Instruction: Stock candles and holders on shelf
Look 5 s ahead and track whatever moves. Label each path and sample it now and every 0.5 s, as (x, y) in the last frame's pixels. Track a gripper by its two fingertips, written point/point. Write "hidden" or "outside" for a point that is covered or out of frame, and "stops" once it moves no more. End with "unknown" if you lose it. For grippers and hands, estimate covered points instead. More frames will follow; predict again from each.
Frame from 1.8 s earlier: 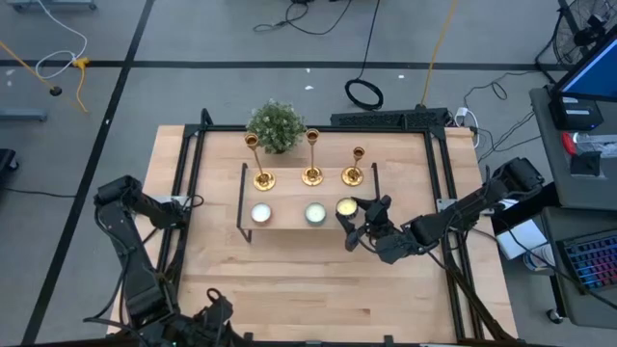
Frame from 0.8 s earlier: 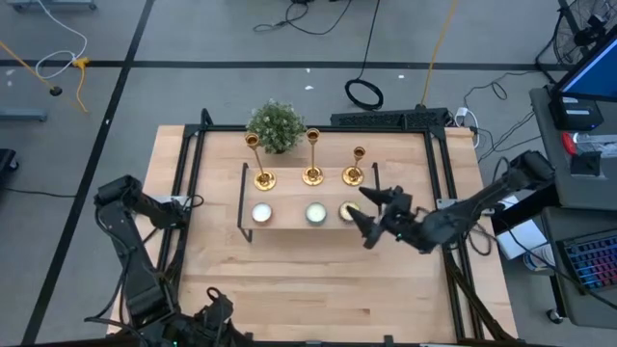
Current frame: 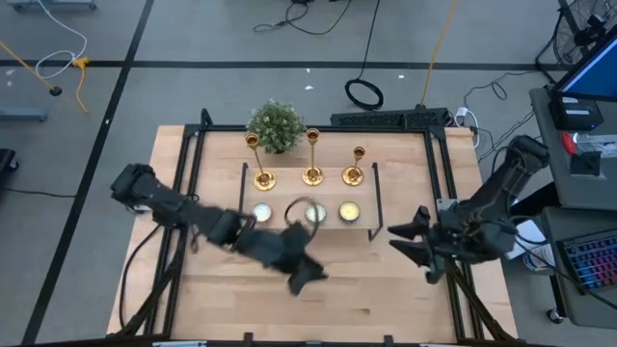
robot's left gripper: (324, 271)/(327, 280) (335, 234)/(335, 234) (329, 224)/(329, 224) (304, 224)/(304, 224) (291, 231)/(291, 232) (287, 234)/(288, 235) stops
robot's right gripper: (389, 241)/(387, 229) (408, 250)/(408, 250) (399, 225)/(399, 225) (350, 217)/(350, 217) (331, 212)/(331, 212) (335, 204)/(335, 204) (336, 207)/(336, 207) (338, 207)/(338, 207) stops

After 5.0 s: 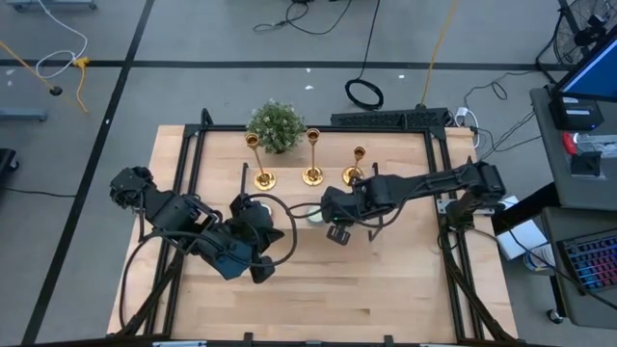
robot's right gripper: (337, 212)/(337, 212) (338, 206)/(338, 206) (343, 207)/(343, 207) (342, 209)/(342, 209) (340, 205)/(340, 205) (350, 194)/(350, 194) (354, 196)/(354, 196) (355, 200)/(355, 200) (354, 195)/(354, 195) (346, 179)/(346, 179) (343, 179)/(343, 179)

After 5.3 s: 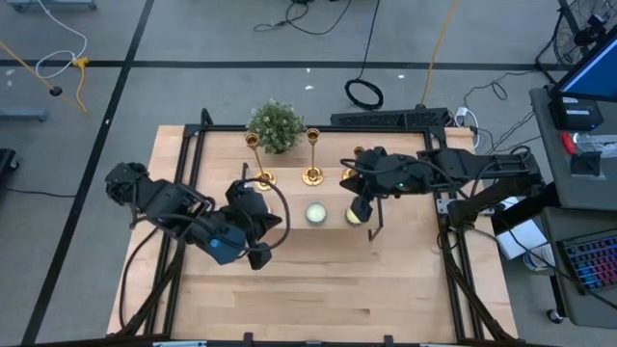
robot's left gripper: (283, 220)/(283, 220) (282, 221)/(283, 222) (282, 223)/(282, 223) (282, 222)/(282, 223) (282, 222)/(282, 222) (282, 221)/(282, 222) (282, 221)/(282, 222) (282, 220)/(282, 220) (284, 219)/(285, 219) (304, 211)/(304, 212) (304, 189)/(304, 189)
robot's right gripper: (340, 184)/(340, 184) (340, 204)/(340, 204) (342, 214)/(342, 214) (345, 213)/(345, 213) (342, 212)/(342, 212) (342, 214)/(342, 214) (346, 213)/(346, 213) (333, 212)/(333, 212) (323, 207)/(323, 207) (344, 228)/(344, 228) (393, 234)/(393, 234)

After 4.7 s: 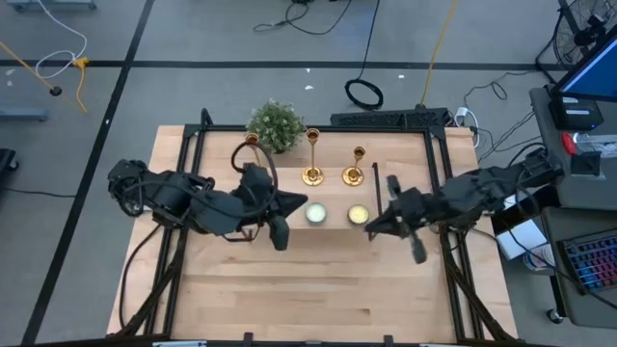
robot's left gripper: (308, 198)/(308, 198) (301, 189)/(301, 190) (307, 194)/(307, 194) (306, 191)/(306, 192) (305, 191)/(305, 191) (306, 192)/(306, 192) (306, 193)/(306, 193) (306, 192)/(306, 193) (306, 193)/(306, 193) (306, 193)/(306, 193) (299, 212)/(299, 212)
robot's right gripper: (363, 230)/(363, 230) (405, 244)/(405, 244) (411, 240)/(411, 240) (410, 236)/(410, 236) (413, 233)/(413, 233) (406, 243)/(406, 243) (405, 247)/(405, 247) (400, 246)/(400, 246) stops

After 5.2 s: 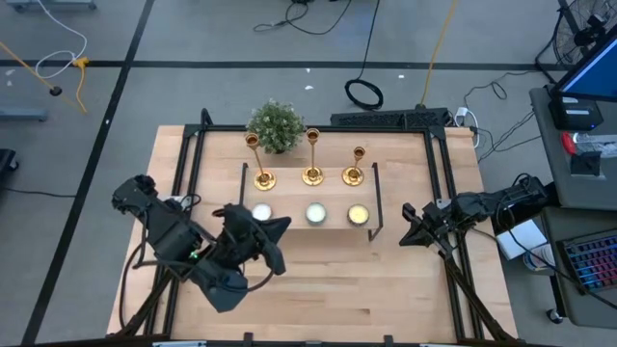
robot's left gripper: (292, 218)/(292, 218) (271, 227)/(271, 227) (257, 244)/(257, 244) (263, 254)/(263, 254) (255, 235)/(255, 235) (253, 232)/(253, 232) (254, 236)/(254, 236) (297, 244)/(297, 244) (300, 252)/(300, 252) (252, 233)/(252, 234) (246, 229)/(246, 229)

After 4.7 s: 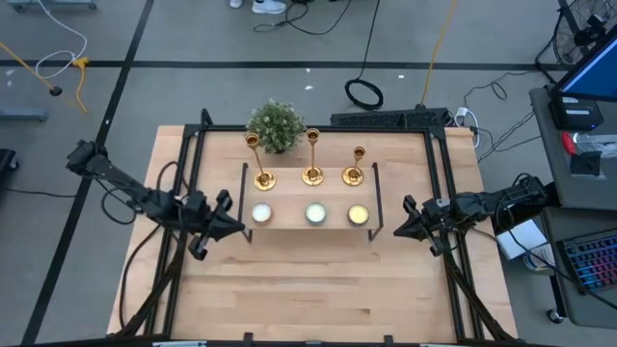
robot's left gripper: (245, 228)/(245, 228) (246, 230)/(246, 230) (238, 218)/(238, 218) (232, 208)/(232, 208) (234, 203)/(234, 203) (240, 203)/(240, 203) (240, 198)/(240, 199) stops

